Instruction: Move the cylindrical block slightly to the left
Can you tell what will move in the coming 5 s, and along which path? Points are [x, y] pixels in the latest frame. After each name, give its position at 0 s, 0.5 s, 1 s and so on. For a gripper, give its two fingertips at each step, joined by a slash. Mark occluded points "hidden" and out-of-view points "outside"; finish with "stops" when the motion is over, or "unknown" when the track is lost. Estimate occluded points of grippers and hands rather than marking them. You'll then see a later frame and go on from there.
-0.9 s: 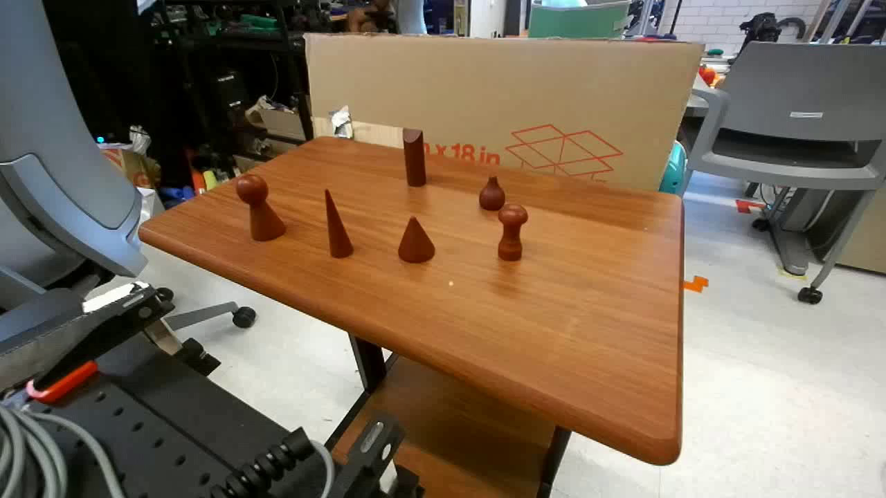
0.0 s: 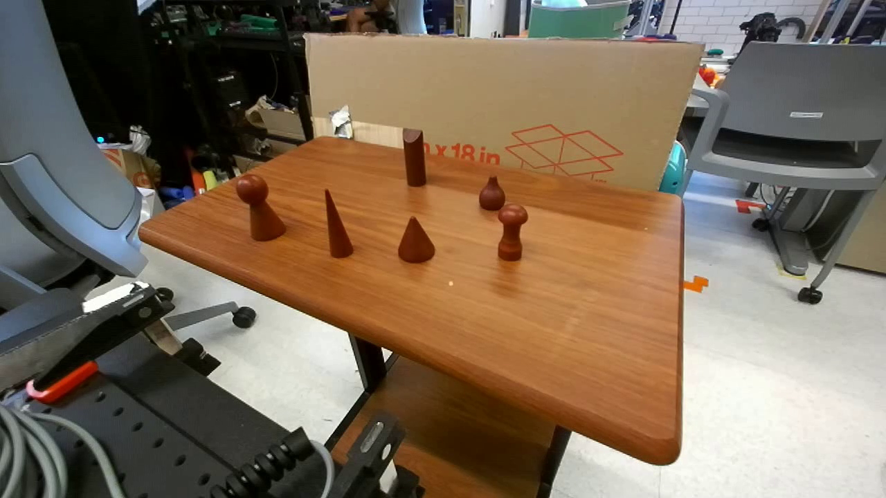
robot gripper: outside outside outside outside outside outside outside [376, 78]/[439, 85] [384, 113]/[446, 120] [384, 133]/[442, 139] [386, 140]/[430, 144]

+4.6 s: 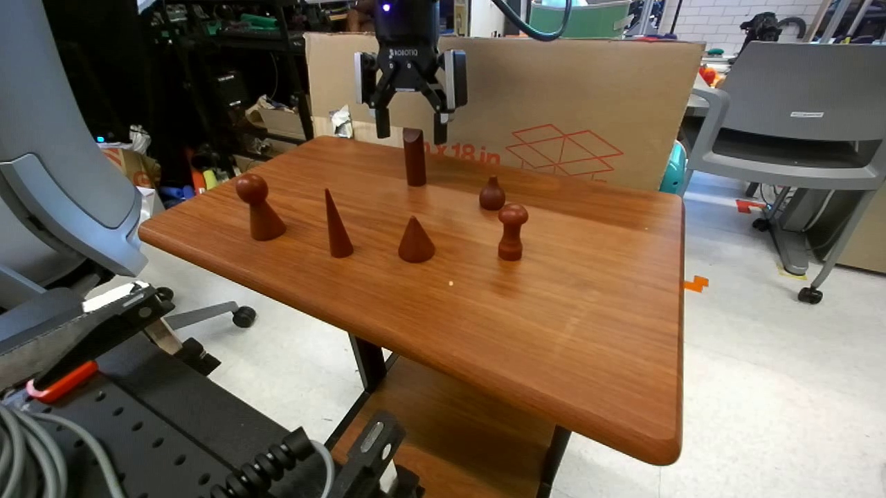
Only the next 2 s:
brown wooden cylinder: [414, 158] [408, 155] [395, 154] [341, 164] [321, 166]
robot gripper: [383, 137]/[440, 142] [386, 141]/[427, 144] [381, 145]/[407, 146] [327, 153]/[354, 154] [306, 155]/[334, 156]

